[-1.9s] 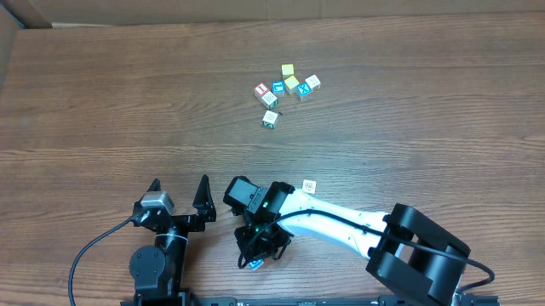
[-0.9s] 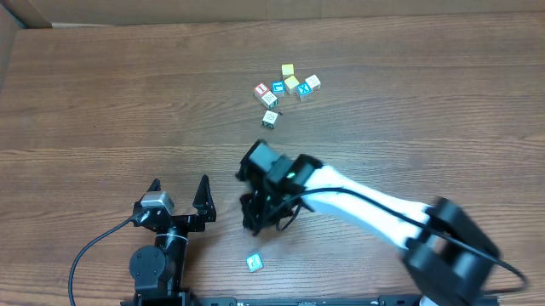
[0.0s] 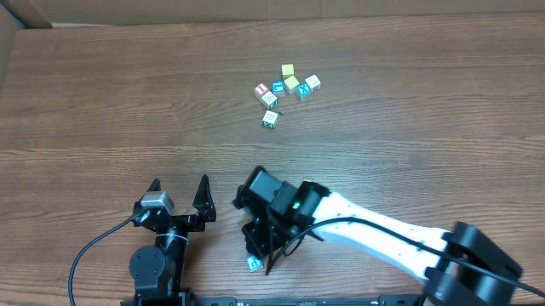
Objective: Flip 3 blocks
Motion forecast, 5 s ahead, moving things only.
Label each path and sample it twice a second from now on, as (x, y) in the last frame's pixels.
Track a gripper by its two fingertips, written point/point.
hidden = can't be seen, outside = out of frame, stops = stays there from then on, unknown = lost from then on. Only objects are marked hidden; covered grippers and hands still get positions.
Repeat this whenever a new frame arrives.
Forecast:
robot's right gripper: (249, 252)/(249, 252) (250, 261)/(250, 261) (253, 259)/(253, 259) (257, 232)/(257, 232) (266, 193)/(286, 192) (368, 133)/(378, 138) (289, 231)/(289, 231) (259, 254)/(260, 254) (256, 253)/(256, 253) (253, 259)/(253, 259) (254, 250)/(254, 250)

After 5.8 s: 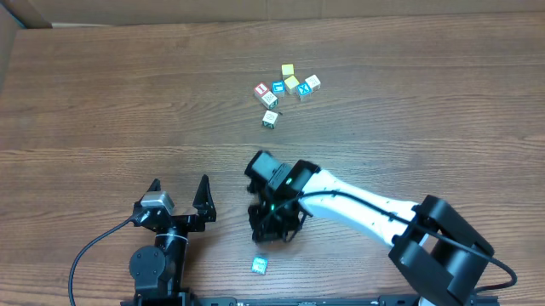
wooden letter block with a blue face: (260, 265) (254, 253) (249, 241) (249, 225) (251, 216) hidden hidden hidden hidden hidden hidden
robot's right gripper: (257, 244)/(257, 244) (255, 272)/(255, 272) (243, 241)/(243, 241) (239, 221)/(242, 221) (233, 213)/(251, 208) (244, 215)/(263, 206) (243, 208)/(267, 195) (251, 211)/(272, 200) (257, 213)/(268, 208) (254, 210)/(268, 203) (259, 210)/(267, 207)

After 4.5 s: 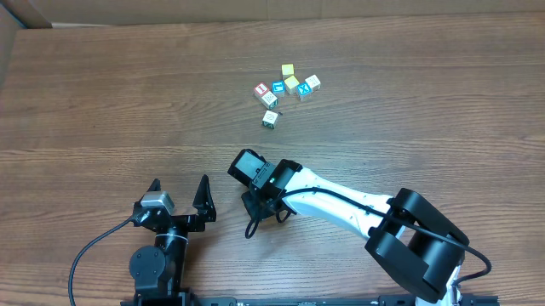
wooden letter block with a blue face: hidden hidden (282, 208) (282, 212) (283, 218) (285, 224) (283, 229) (276, 233) (277, 232) (278, 231) (281, 226)
robot's right gripper: (254, 210)/(268, 203) (259, 210)/(267, 207) (265, 208)/(274, 206) (274, 227)/(282, 225) (270, 224)/(279, 222) (282, 225)/(291, 222) (272, 233)/(292, 226) (265, 218)/(293, 207) (258, 241)/(284, 224) (272, 233)/(282, 227) (274, 205)/(283, 201)

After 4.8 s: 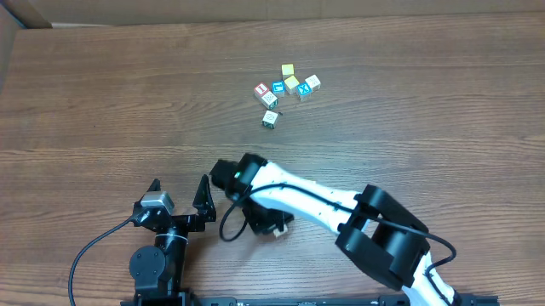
wooden letter block with a blue face: (279, 229) (284, 221) (290, 213) hidden hidden (287, 218) (287, 218) (287, 218) hidden hidden hidden
robot's right gripper: (275, 227)/(284, 222) (253, 194)/(296, 178) (260, 199)/(292, 187) (271, 213)/(299, 203) (275, 215)/(293, 211) (271, 220)/(296, 216) (262, 207)/(303, 200) (282, 227)/(290, 226) (284, 235)/(284, 235) stops

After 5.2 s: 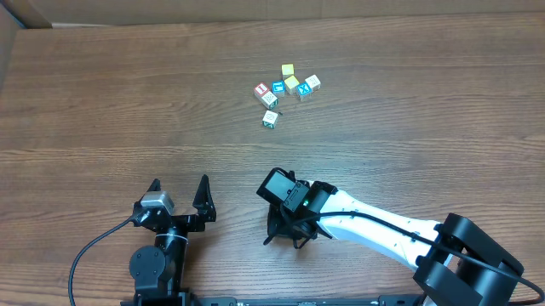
robot's right gripper: (281, 229)/(281, 229) (280, 216)/(281, 216) (291, 223)/(291, 223) (292, 214)/(292, 214) (291, 205)/(291, 205) (293, 196)/(300, 197) (277, 193)/(299, 195) (274, 204)/(290, 204) (278, 202)/(288, 202) (282, 192)/(292, 192) (277, 187)/(298, 187)

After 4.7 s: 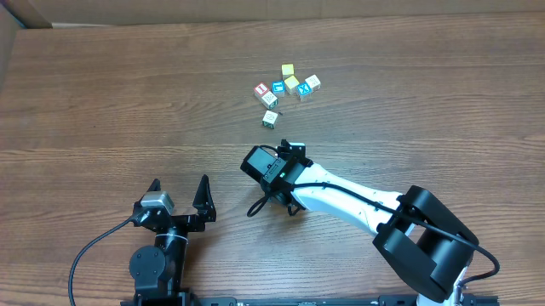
robot's right gripper: (283, 188)/(297, 189) (268, 176)/(290, 175) (325, 157)/(327, 158) (321, 189)/(321, 189) (311, 190)/(311, 190) (310, 190)/(311, 190) (313, 193)/(313, 193) (300, 158)/(300, 158) (298, 164)/(298, 164) (299, 174)/(299, 174) (298, 177)/(298, 177)

